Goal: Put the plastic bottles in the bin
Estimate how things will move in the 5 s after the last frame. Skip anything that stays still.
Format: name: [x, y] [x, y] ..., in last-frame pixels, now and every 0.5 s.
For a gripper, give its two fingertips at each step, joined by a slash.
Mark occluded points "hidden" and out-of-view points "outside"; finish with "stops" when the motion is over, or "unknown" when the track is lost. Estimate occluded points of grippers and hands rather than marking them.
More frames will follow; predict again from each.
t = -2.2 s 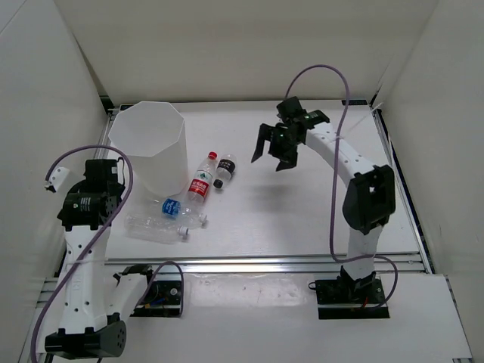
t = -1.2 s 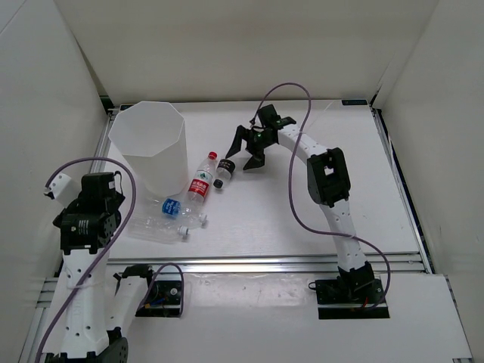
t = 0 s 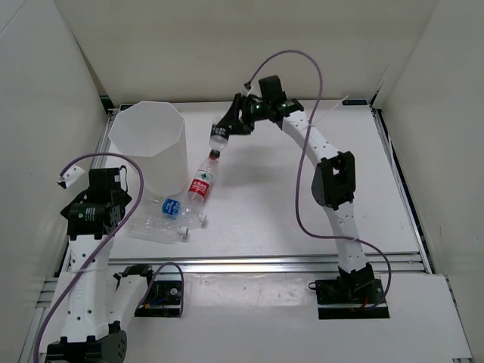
small black-label bottle: [219, 136] [186, 97] [164, 113] hidden hidden hidden hidden hidden hidden hidden hidden
red-label bottle: [200, 183] [200, 183] [200, 183] [200, 183] [200, 183] [198, 183] [196, 182] [194, 183] [208, 184] [195, 107] [178, 95]
robot's left gripper: [91, 224]/[114, 201] [96, 211]/[121, 190] [99, 201]/[126, 183] [102, 223]/[123, 199] [105, 231]/[123, 205] [108, 232]/[126, 207] [107, 232]/[126, 207] [108, 233]/[127, 208] [110, 233]/[131, 209] [111, 228]/[129, 203] [111, 230]/[129, 205]
robot's right gripper: [217, 127]/[225, 133] [174, 71]/[182, 72] [169, 93]/[189, 91] [237, 128]/[252, 143] [215, 151]/[227, 167] [200, 155]/[211, 171] [200, 159]/[211, 173] [189, 175]/[202, 186] [197, 185]/[206, 191] [195, 95]/[204, 98] [147, 105]/[158, 102]

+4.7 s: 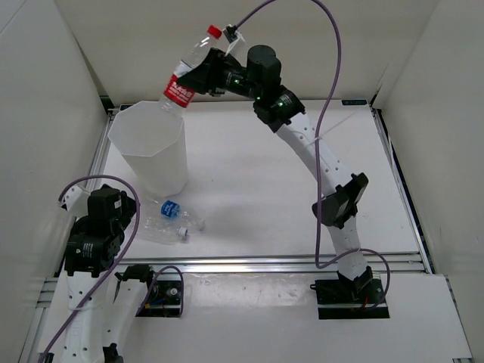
red-label bottle: [187, 73] [174, 104] [161, 136] [149, 164] [148, 163] [148, 163] hidden [150, 163] stops
clear unlabelled bottle: [156, 228] [156, 228] [156, 228] [156, 228] [155, 230] [139, 204] [105, 145] [128, 137] hidden hidden hidden
robot's left gripper: [110, 226]/[128, 201] [114, 231]/[132, 207] [131, 235]/[142, 210] [152, 239]/[159, 214] [153, 241]/[159, 217] [148, 231]/[152, 217] [90, 149]/[94, 131] [126, 121]/[145, 99] [129, 181]/[145, 159] [165, 221]/[175, 199] [163, 227]/[174, 204]
robot's right gripper: [178, 81]/[187, 82] [145, 112]/[164, 107] [187, 97]/[214, 91] [212, 121]/[239, 116] [232, 113]/[258, 111] [235, 113]/[260, 112] [234, 113]/[259, 113] [236, 122]/[261, 122] [248, 121]/[273, 122] [254, 124]/[279, 127] [266, 123]/[290, 129]

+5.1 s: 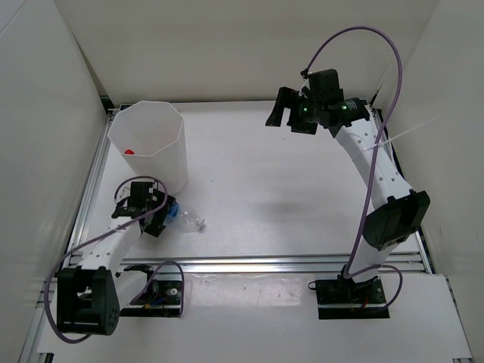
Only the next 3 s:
blue-label bottle: [175, 213] [160, 186] [142, 152] [150, 136] [160, 138] stops
robot's left gripper: [163, 225]/[174, 203] [161, 218]/[168, 204] [103, 149]/[110, 132] [124, 115]/[148, 97] [102, 203]/[122, 180] [101, 228]/[118, 203] [89, 232]/[104, 206]
robot's right gripper: [267, 124]/[291, 129] [269, 126]/[293, 131] [267, 127]/[291, 133] [267, 125]/[290, 132] [288, 134]/[309, 146] [309, 147]/[327, 165] [312, 147]/[330, 164]

